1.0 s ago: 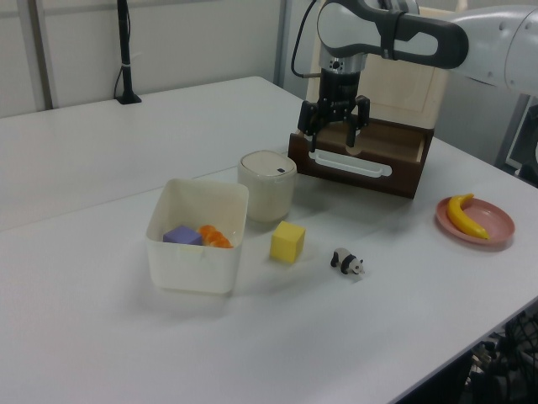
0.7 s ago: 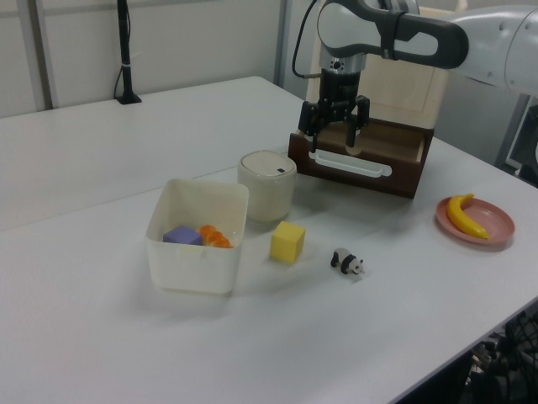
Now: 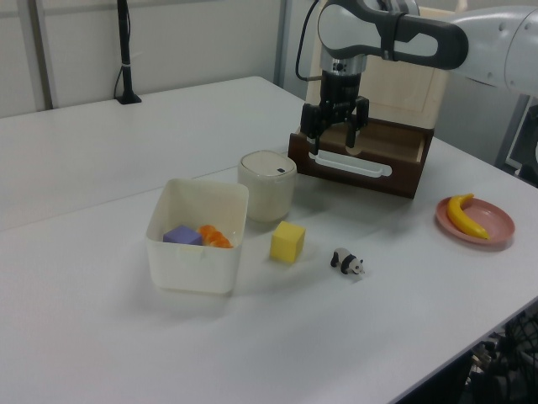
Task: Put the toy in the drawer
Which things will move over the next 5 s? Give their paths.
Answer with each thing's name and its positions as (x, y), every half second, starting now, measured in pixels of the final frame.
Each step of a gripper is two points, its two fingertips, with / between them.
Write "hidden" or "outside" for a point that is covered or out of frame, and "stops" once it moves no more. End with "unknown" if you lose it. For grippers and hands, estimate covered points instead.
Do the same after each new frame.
panda toy: (347, 262) (347, 262) (347, 262) (347, 262) (348, 262) (353, 225) (365, 142) (379, 127) (384, 146) (383, 150) (382, 151)
gripper: (348, 147)/(315, 154) (343, 168)/(313, 178) (346, 209)/(320, 221) (367, 233)/(344, 249) (374, 250)/(354, 267) (364, 243)/(356, 249) (379, 140)/(370, 143) (390, 130)/(379, 131) (395, 151)/(384, 151) (393, 153)/(375, 153) (368, 142)/(335, 143)

